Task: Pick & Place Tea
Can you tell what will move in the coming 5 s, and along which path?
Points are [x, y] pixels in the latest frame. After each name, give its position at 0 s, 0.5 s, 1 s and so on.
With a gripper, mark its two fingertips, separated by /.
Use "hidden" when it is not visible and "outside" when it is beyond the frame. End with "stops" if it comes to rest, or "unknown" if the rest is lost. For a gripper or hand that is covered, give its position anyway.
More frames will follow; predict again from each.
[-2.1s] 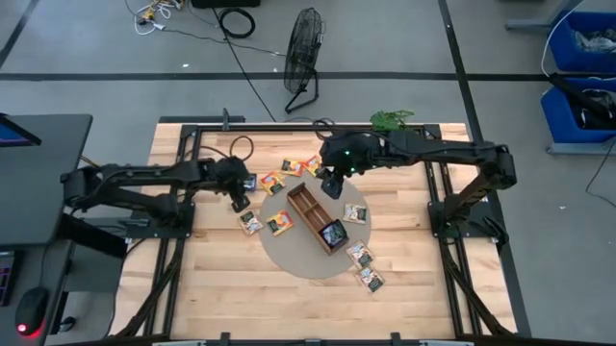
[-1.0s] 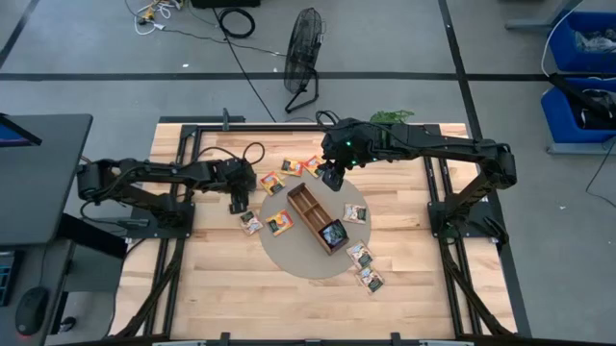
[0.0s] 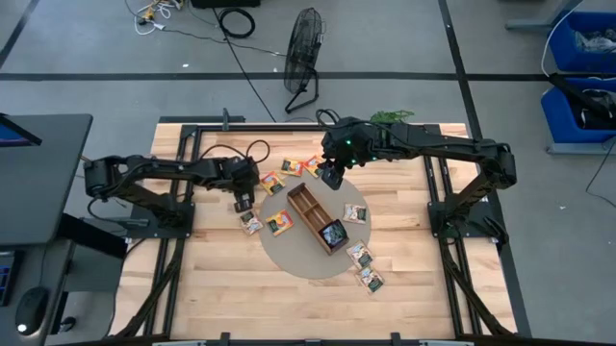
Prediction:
dark blue tea packet: hidden hidden [277, 162] [284, 167] [289, 169] [289, 169] [291, 163] [311, 147] [336, 149] [344, 176] [332, 215]
robot's left gripper: [249, 187]/[249, 187] [265, 170]/[265, 170] [278, 168]/[278, 169] [285, 174]/[285, 174] [286, 175]/[286, 176] [286, 176]/[286, 176] [286, 174]/[287, 179] [287, 181]/[288, 187] [297, 178]/[297, 184] [272, 178]/[273, 183] [246, 164]/[246, 169]
robot's right gripper: [318, 166]/[322, 157] [307, 161]/[311, 155] [308, 142]/[311, 141] [296, 151]/[299, 153] [293, 162]/[296, 164] [290, 167]/[292, 168] [290, 165]/[291, 165] [314, 146]/[314, 146] [339, 149]/[339, 149] [347, 177]/[347, 177] [336, 216]/[336, 216]

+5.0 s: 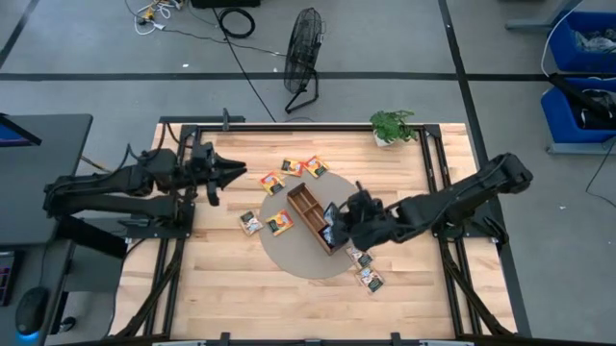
dark blue tea packet: [332, 215] [328, 232] [329, 232] stops
robot's right gripper: [336, 216]/[336, 216] [331, 235]/[331, 235] [337, 229]/[337, 229] [333, 231]/[333, 231] [331, 236]/[331, 236] [329, 241]/[331, 239] [326, 244]/[334, 236] [334, 225]/[343, 217] [342, 219]/[350, 214] [349, 245]/[349, 240] [380, 269]/[381, 262]

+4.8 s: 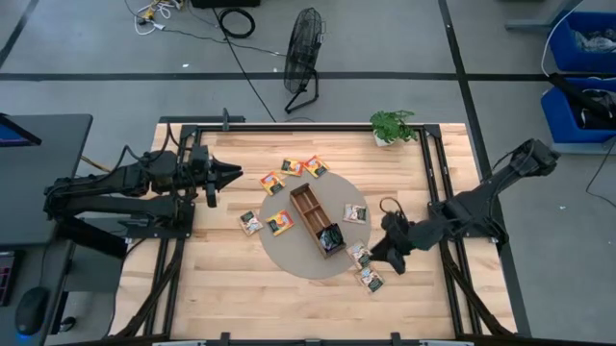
beige tea packet: [371, 279] [371, 279] [371, 279] [371, 279] [368, 279] [365, 279] [363, 279] [366, 270] [365, 253] [350, 234] [335, 222]
robot's left gripper: [242, 168]/[243, 172] [244, 167]/[246, 171] [248, 167]/[249, 171] [248, 166]/[249, 170] [248, 166]/[249, 170] [248, 167]/[249, 170] [248, 167]/[249, 170] [254, 181]/[254, 184] [262, 190]/[262, 194] [279, 196]/[279, 199] [300, 209]/[299, 212]
robot's right gripper: [370, 259]/[371, 253] [389, 280]/[391, 274] [390, 276]/[393, 273] [384, 281]/[388, 278] [377, 289]/[381, 286] [375, 282]/[376, 281] [375, 284]/[375, 284] [379, 273]/[379, 273] [377, 253]/[377, 253] [363, 230]/[363, 230] [346, 220]/[346, 220]

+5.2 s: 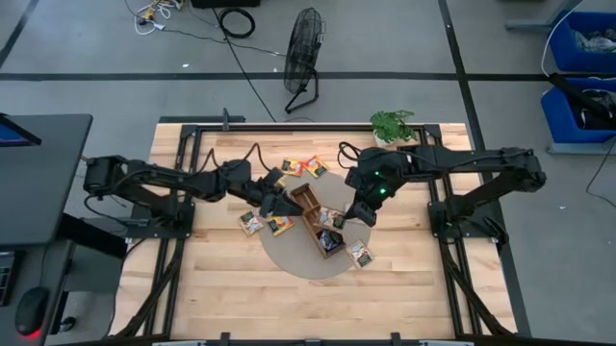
beige tea packet: [331, 219] [330, 214] [331, 209] [331, 193] [327, 166] [325, 159] [326, 159] [329, 163] [328, 178] [322, 191] [313, 198]
robot's left gripper: [305, 211]/[303, 214] [323, 212]/[322, 216] [322, 215]/[322, 215] [322, 193]/[322, 193] [319, 162]/[319, 163] [319, 162]/[319, 162] [319, 162]/[319, 163] [310, 161]/[309, 163] [286, 156]/[286, 158] [257, 148]/[257, 149] [238, 143]/[238, 145]
robot's right gripper: [345, 218]/[345, 218] [343, 215]/[343, 215] [343, 215]/[343, 215] [350, 185]/[352, 178] [341, 167]/[345, 158] [333, 161]/[336, 154] [333, 155]/[333, 155] [336, 158]/[336, 158] [340, 173]/[340, 173] [329, 187]/[329, 187] [321, 196]/[321, 196]

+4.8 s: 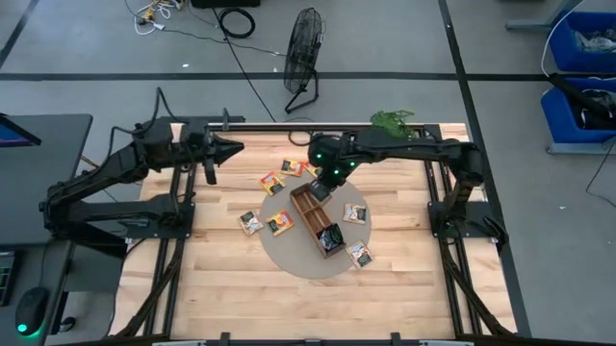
beige tea packet: [314, 195] [312, 202] [312, 206] [315, 212] [317, 215] [318, 217] [320, 218] [323, 221] stops
robot's right gripper: [322, 190]/[322, 190] [320, 203]/[320, 203] [321, 205]/[321, 205] [323, 207]/[323, 207] [326, 214]/[326, 214] [325, 210]/[325, 210] [325, 216]/[325, 216] [324, 213]/[330, 208] [306, 197]/[312, 189] [333, 208]/[336, 202] [366, 242]/[369, 234]

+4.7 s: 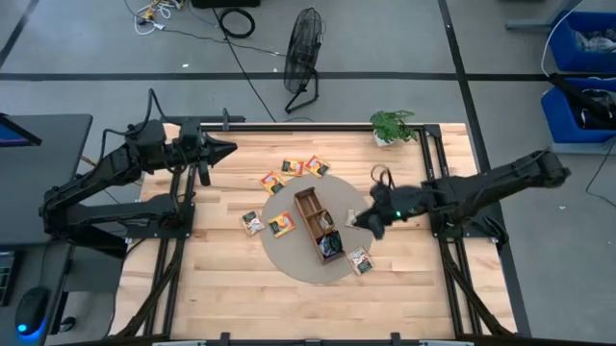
beige tea packet: [360, 260] [360, 260] [360, 260] [359, 260] [358, 260] [358, 260] [357, 260] [357, 258] hidden hidden [352, 228]
robot's left gripper: [237, 145]/[237, 147] [236, 143]/[237, 144] [235, 142]/[236, 143] [235, 143]/[236, 144] [235, 143]/[236, 144] [235, 144]/[236, 145] [235, 143]/[236, 145] [235, 143]/[236, 145] [235, 143]/[236, 145] [238, 149]/[239, 150] [266, 170]/[268, 171]
robot's right gripper: [352, 224]/[356, 218] [367, 244]/[370, 236] [364, 251]/[366, 242] [362, 253]/[365, 244] [357, 251]/[358, 243] [359, 254]/[359, 240] [358, 256]/[358, 244] [360, 252]/[360, 251] [362, 246]/[362, 246] [368, 231]/[368, 231] [350, 211]/[350, 211]

